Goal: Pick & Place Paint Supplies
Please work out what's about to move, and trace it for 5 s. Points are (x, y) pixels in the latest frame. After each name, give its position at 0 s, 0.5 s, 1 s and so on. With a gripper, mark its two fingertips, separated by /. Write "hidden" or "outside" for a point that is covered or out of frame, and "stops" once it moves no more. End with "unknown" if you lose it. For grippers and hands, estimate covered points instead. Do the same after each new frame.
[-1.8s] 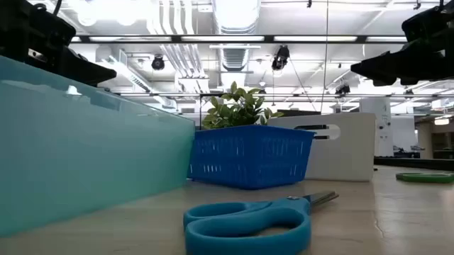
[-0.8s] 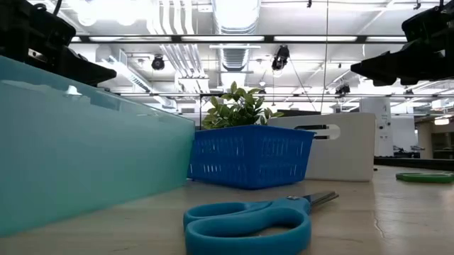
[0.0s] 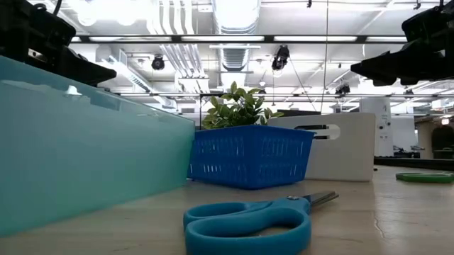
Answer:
robot's left gripper: (114, 76)/(114, 75) (114, 76)/(114, 75) (114, 76)/(114, 75) (114, 76)/(114, 75) (119, 44)/(118, 43) (120, 39)/(120, 38) (109, 7)/(109, 6) outside (121, 0)/outside (66, 84)/(85, 86) (38, 153)/(62, 153)
robot's right gripper: (361, 65)/(351, 69) (359, 66)/(350, 66) (359, 61)/(350, 69) (355, 51)/(348, 61) outside/(363, 13) outside outside outside outside outside outside

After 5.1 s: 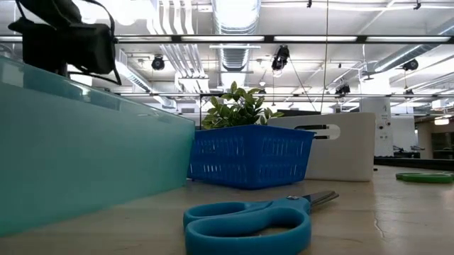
thick black-handled paintbrush: hidden hidden hidden hidden hidden hidden (104, 87) (67, 27) (45, 54) (49, 173) (53, 204)
robot's left gripper: (34, 157)/(59, 157) (42, 157)/(65, 157) (41, 170)/(65, 171) (36, 169)/(60, 170) (49, 169)/(52, 169) (83, 157)/(84, 157) (99, 83)/(100, 83) outside outside outside outside

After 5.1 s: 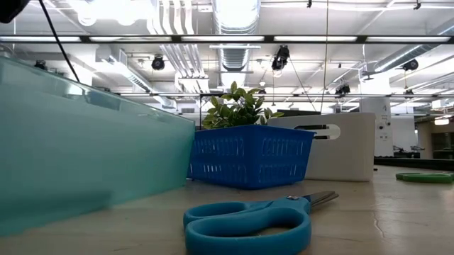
robot's left gripper: outside outside outside outside outside outside (49, 65)/(49, 65) (80, 103)/(80, 103) (78, 108)/(81, 103) (130, 55)/(132, 50) (121, 97)/(123, 96)

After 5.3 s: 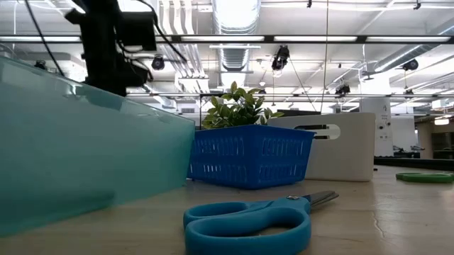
robot's left gripper: (112, 129)/(114, 129) (102, 154)/(103, 156) (106, 159)/(108, 160) (108, 164)/(109, 165) (99, 173)/(100, 174) (111, 158)/(111, 158) (106, 142)/(108, 142) (99, 166)/(106, 168) (102, 171)/(102, 171) (108, 155)/(109, 155) (52, 64)/(52, 64)

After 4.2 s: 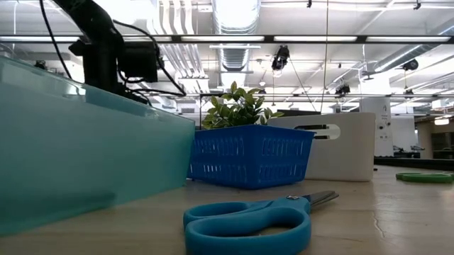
robot's left gripper: (107, 160)/(107, 161) (102, 125)/(102, 125) (7, 22)/(7, 22) outside outside outside outside outside (138, 3)/outside stops
robot's right gripper: outside outside outside outside outside outside (316, 39)/(326, 52) (339, 107)/(354, 109) (352, 154)/(369, 154) (355, 168)/(372, 169) (360, 170)/(365, 171)

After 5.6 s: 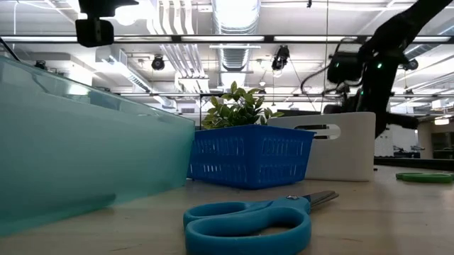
thin dark paintbrush: hidden (321, 62) hidden hidden (96, 13) (62, 17) hidden hidden hidden hidden hidden
robot's left gripper: (138, 4)/outside outside outside outside outside stops
robot's right gripper: (357, 149)/(357, 149) (317, 56)/(317, 57) outside outside (119, 25)/(119, 25) (111, 25)/(111, 26) (123, 7)/(120, 37) (230, 44)/(228, 66) (396, 45)/(408, 57) outside outside

